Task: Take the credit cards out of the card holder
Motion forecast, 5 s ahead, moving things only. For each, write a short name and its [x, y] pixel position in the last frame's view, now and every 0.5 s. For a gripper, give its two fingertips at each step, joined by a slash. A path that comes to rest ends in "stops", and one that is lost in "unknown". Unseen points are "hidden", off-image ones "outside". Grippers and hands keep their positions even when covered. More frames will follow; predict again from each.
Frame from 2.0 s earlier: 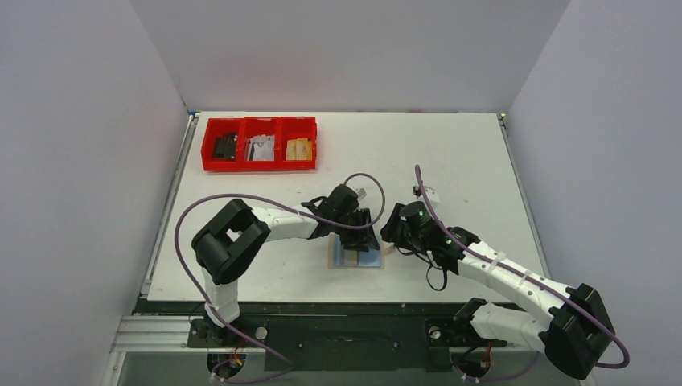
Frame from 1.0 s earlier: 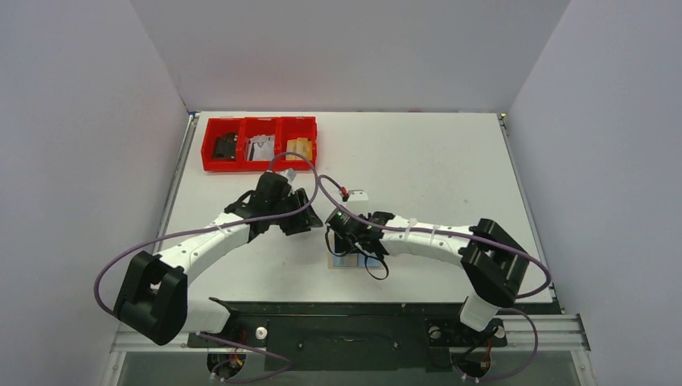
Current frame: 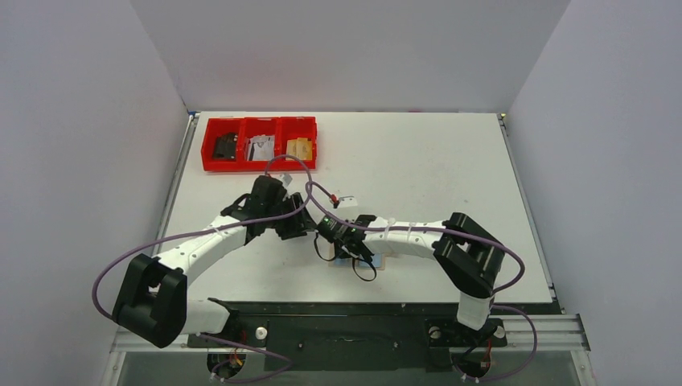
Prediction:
robot's left gripper: [308, 233]/[318, 228] [318, 241]/[327, 237] [337, 242]/[346, 238] [341, 243]/[350, 239] [344, 246]/[356, 241] [352, 243]/[367, 238] [365, 243]/[379, 239] [367, 250]/[383, 245] [338, 232]/[352, 228] [334, 244]/[336, 243] [334, 250]/[334, 250]
robot's right gripper: [345, 251]/[345, 251] [356, 250]/[356, 250] [352, 249]/[352, 249] [347, 248]/[347, 248] [348, 251]/[354, 252] [359, 245]/[368, 246] [374, 241]/[384, 243] [377, 240]/[387, 242] [359, 242]/[368, 244] [345, 245]/[353, 247] [345, 242]/[351, 244]

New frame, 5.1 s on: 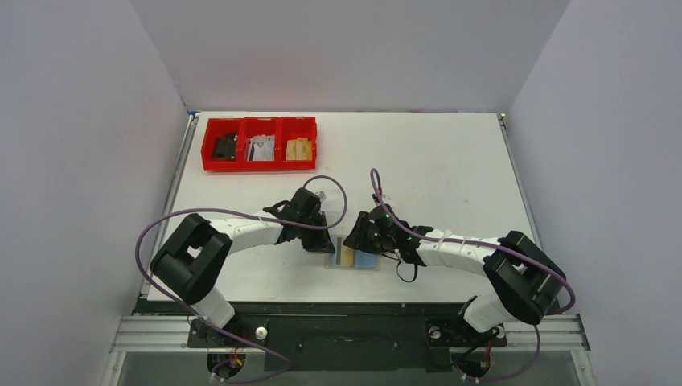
gold credit card with black stripe: [345, 252] [347, 251] [349, 251] [351, 251] [352, 250] [352, 250] [354, 249] [356, 248] [360, 249] [367, 250] [373, 250]
robot's right gripper: [345, 243]/[352, 245] [349, 247]/[356, 249] [350, 247]/[353, 249] [355, 248]/[356, 248] [356, 247]/[357, 248] [358, 248]/[358, 248] [360, 247]/[360, 247] [363, 247]/[363, 247] [367, 247]/[367, 247] [371, 247]/[371, 247] [377, 247]/[377, 247]

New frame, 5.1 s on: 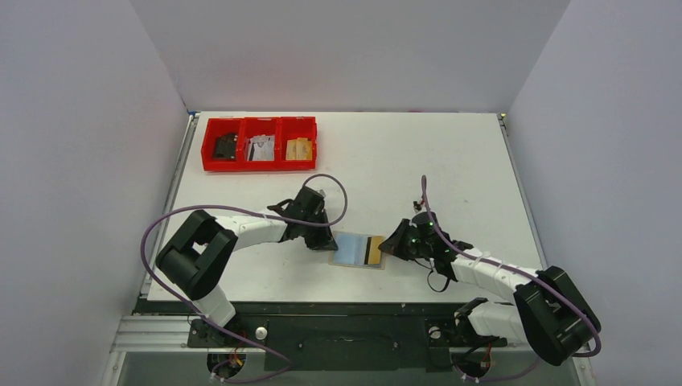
gold credit card with black stripe: [374, 251] [372, 239] [361, 219] [352, 208] [352, 207] [347, 201] [327, 179] [303, 156] [299, 147] stops
robot's left gripper: [337, 247]/[337, 247] [338, 219]/[346, 217] [331, 210]/[337, 207] [339, 210]/[343, 207] [347, 210]/[349, 208] [350, 210]/[350, 210] [326, 177]/[326, 177] [297, 153]/[297, 153] [295, 139]/[295, 139] [302, 146]/[302, 146] [299, 139]/[306, 137]
robot's right gripper: [379, 247]/[379, 247] [377, 234]/[377, 234] [367, 216]/[367, 216] [361, 205]/[361, 205] [359, 204]/[359, 204] [362, 201]/[370, 210] [381, 210]/[396, 218] [385, 216]/[401, 224] [391, 220]/[407, 227] [395, 223]/[412, 230] [397, 225]/[414, 232]

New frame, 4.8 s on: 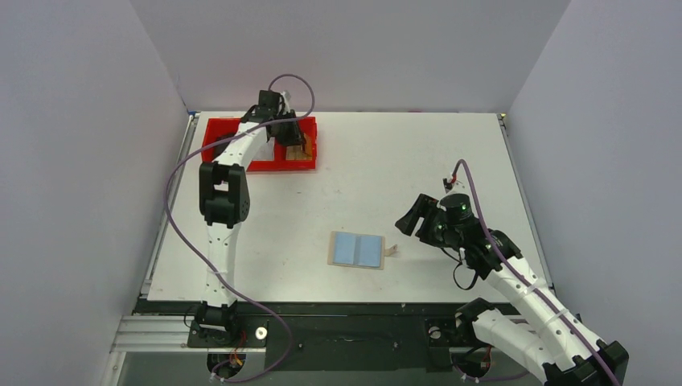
robot's left gripper: [302, 142]/[305, 141] [293, 140]/[303, 136] [286, 130]/[297, 126] [289, 153]/[301, 149] [313, 225]/[326, 224] [335, 242]/[341, 240] [337, 247]/[340, 247] [338, 251]/[341, 251] [345, 252]/[348, 252] [354, 251]/[356, 250] [357, 249]/[360, 248]
robot's right gripper: [397, 224]/[414, 231] [398, 225]/[414, 232] [398, 225]/[414, 232] [391, 239]/[407, 245] [383, 244]/[399, 248] [383, 244]/[399, 249] [383, 241]/[399, 246] [382, 241]/[398, 246] [379, 244]/[395, 248] stops

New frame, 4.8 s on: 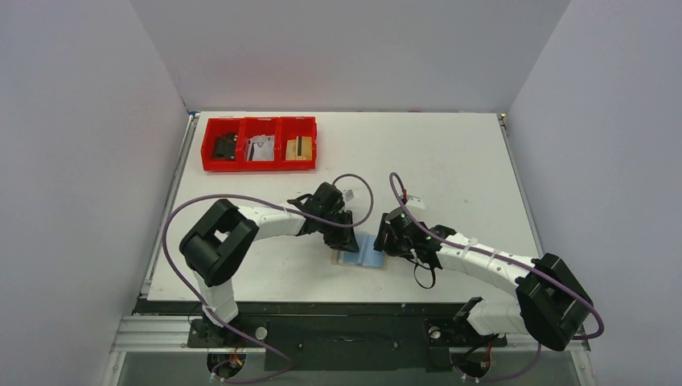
robot's left gripper: [356, 250]/[359, 250] [356, 245]/[358, 245] [331, 233]/[343, 232] [329, 239]/[344, 237] [336, 236]/[350, 234] [339, 230]/[350, 228] [345, 233]/[356, 230] [354, 232]/[367, 229] [359, 232]/[372, 228] [362, 234]/[378, 228] [364, 247]/[382, 241]
robot's right gripper: [376, 245]/[391, 249] [377, 245]/[391, 248] [381, 247]/[393, 250] [386, 251]/[390, 252] [388, 251]/[388, 251] [387, 251]/[387, 251] [382, 248]/[382, 248] [374, 245]/[376, 245] [377, 240]/[384, 241] [385, 238]/[392, 240] [388, 237]/[395, 240]

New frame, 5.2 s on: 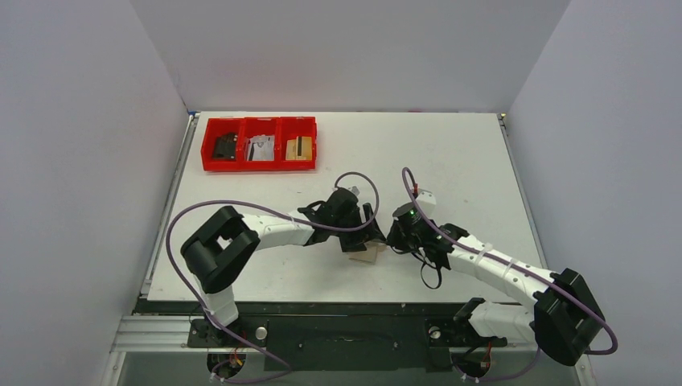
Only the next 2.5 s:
robot's left gripper: [368, 247]/[385, 240] [376, 241]/[391, 231] [370, 235]/[387, 227] [359, 213]/[377, 207] [307, 186]/[327, 181] [287, 186]/[308, 182]
robot's right gripper: [389, 238]/[396, 240] [393, 239]/[400, 241] [395, 236]/[402, 238] [396, 223]/[404, 226] [392, 198]/[411, 207] [390, 182]/[410, 192]

